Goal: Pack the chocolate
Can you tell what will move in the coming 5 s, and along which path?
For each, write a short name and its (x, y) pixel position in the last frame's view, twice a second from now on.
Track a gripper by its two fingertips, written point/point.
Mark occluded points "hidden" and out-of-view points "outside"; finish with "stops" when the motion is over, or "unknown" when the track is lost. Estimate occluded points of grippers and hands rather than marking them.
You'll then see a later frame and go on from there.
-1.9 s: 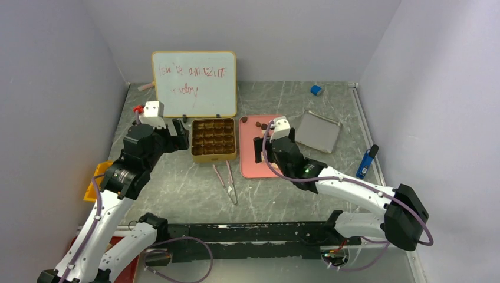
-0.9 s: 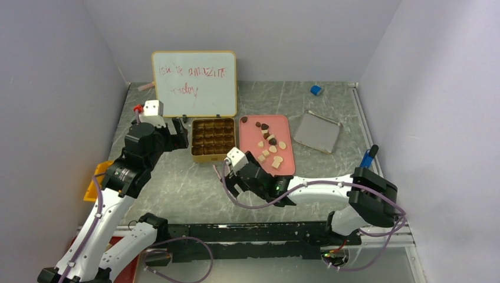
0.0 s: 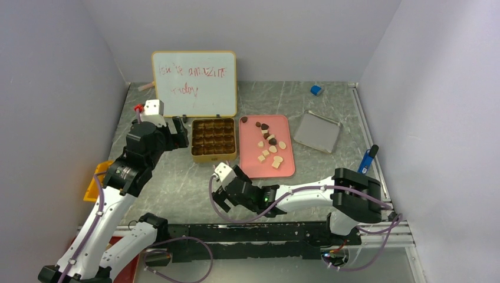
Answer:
robot's right gripper: (218, 198)/(232, 180) (215, 199)/(229, 181) (215, 196)/(230, 181) (215, 192)/(230, 180) (215, 190)/(230, 179) (211, 188)/(226, 177) (217, 185)/(235, 174) (220, 183)/(238, 173) (219, 186)/(236, 177) (225, 183)/(234, 180) (230, 187)/(236, 184)

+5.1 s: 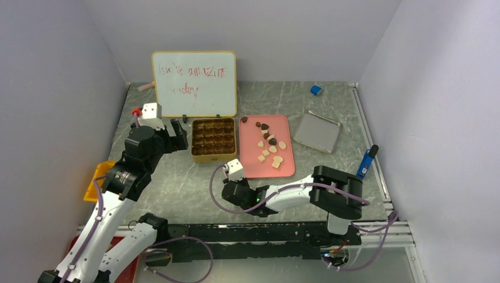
pink-tipped metal tongs: (230, 183) (230, 184) (231, 185) (235, 184) (239, 183) (245, 180) (260, 171) (268, 168) (267, 170) stops
robot's left gripper: (161, 134)/(185, 131) (161, 136)/(185, 133) (161, 136)/(186, 134) (161, 137)/(185, 134) (161, 137)/(186, 134) (165, 137)/(189, 135) (170, 139)/(193, 136) (173, 140)/(196, 137) stops
robot's right gripper: (230, 189)/(236, 186) (230, 192)/(241, 186) (232, 194)/(244, 187) (234, 193)/(241, 190) (235, 194)/(241, 191) (244, 183)/(251, 180) (266, 172)/(272, 171) (265, 174)/(275, 172) (264, 174)/(274, 172) (263, 176)/(273, 173) (261, 177)/(271, 174)

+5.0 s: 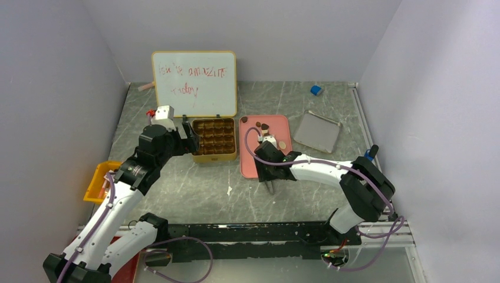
pink-tipped metal tongs: (266, 171) (264, 171) (266, 172) (260, 179) (242, 195) (230, 191) stops
robot's right gripper: (260, 177)/(271, 174) (258, 176)/(268, 173) (263, 175)/(271, 174) (259, 181)/(265, 178) (241, 200)/(246, 196) (228, 196)/(236, 189) (228, 197)/(238, 189) (221, 193)/(231, 186) (222, 194)/(233, 188) (223, 196)/(234, 189) (225, 195)/(234, 190)

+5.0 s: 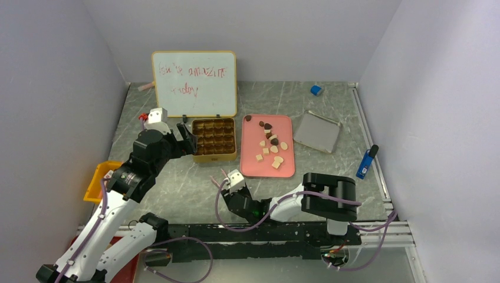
pink-tipped metal tongs: (228, 190) (229, 193) (226, 199) (226, 189) (232, 181) (229, 171) (226, 158) (235, 155) (254, 156) (260, 156) (261, 156)
robot's left gripper: (173, 141)/(196, 137) (173, 141)/(196, 137) (172, 143)/(194, 137) (166, 129)/(189, 120) (187, 147)/(207, 141) (200, 148)/(217, 144) (203, 156)/(220, 153) (207, 154)/(226, 151) (208, 148)/(228, 145) stops
robot's right gripper: (225, 195)/(234, 190) (227, 199)/(233, 195) (232, 205)/(235, 202) (228, 187)/(232, 184) (231, 181)/(236, 179) (228, 173)/(232, 171) (224, 162)/(228, 160) (233, 162)/(236, 160) (258, 165)/(262, 163) (262, 168)/(268, 165) (265, 167)/(272, 165)

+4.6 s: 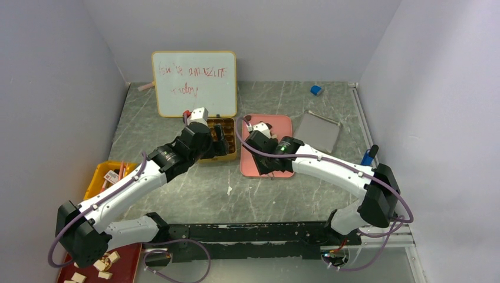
pink-tipped metal tongs: (261, 156) (261, 156) (261, 156) (262, 155) (262, 155) (259, 150) (250, 140) (234, 131) (230, 127) stops
robot's left gripper: (207, 147)/(228, 145) (206, 147)/(227, 145) (206, 147)/(227, 145) (206, 147)/(228, 144) (207, 147)/(228, 144) (204, 140)/(225, 137) (198, 140)/(219, 136) (194, 139)/(217, 136) stops
robot's right gripper: (262, 168)/(269, 165) (265, 168)/(272, 165) (264, 167)/(272, 164) (263, 167)/(271, 164) (264, 165)/(271, 163) (265, 161)/(267, 160) (252, 143)/(254, 142) (235, 133)/(238, 132) stops

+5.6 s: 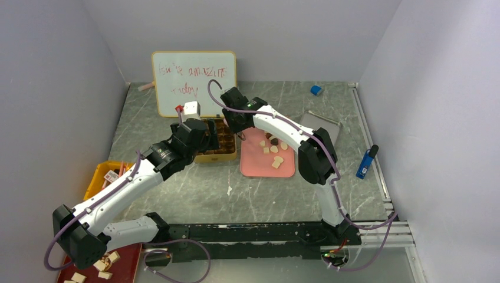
pink-tipped metal tongs: (231, 126) (231, 126) (231, 126) (231, 126) (232, 127) (235, 127) (243, 126) (257, 132) (271, 141) stops
robot's left gripper: (193, 140)/(216, 137) (193, 140)/(216, 137) (193, 140)/(216, 137) (193, 140)/(216, 137) (193, 140)/(216, 137) (193, 140)/(216, 138) (193, 140)/(216, 138) (197, 143)/(220, 140) (203, 141)/(225, 140) stops
robot's right gripper: (234, 131)/(240, 128) (234, 131)/(240, 129) (234, 132)/(240, 129) (233, 132)/(240, 129) (234, 134)/(241, 131) (234, 131)/(241, 128) (237, 131)/(244, 128) (256, 134)/(264, 132) (271, 148)/(279, 146) stops

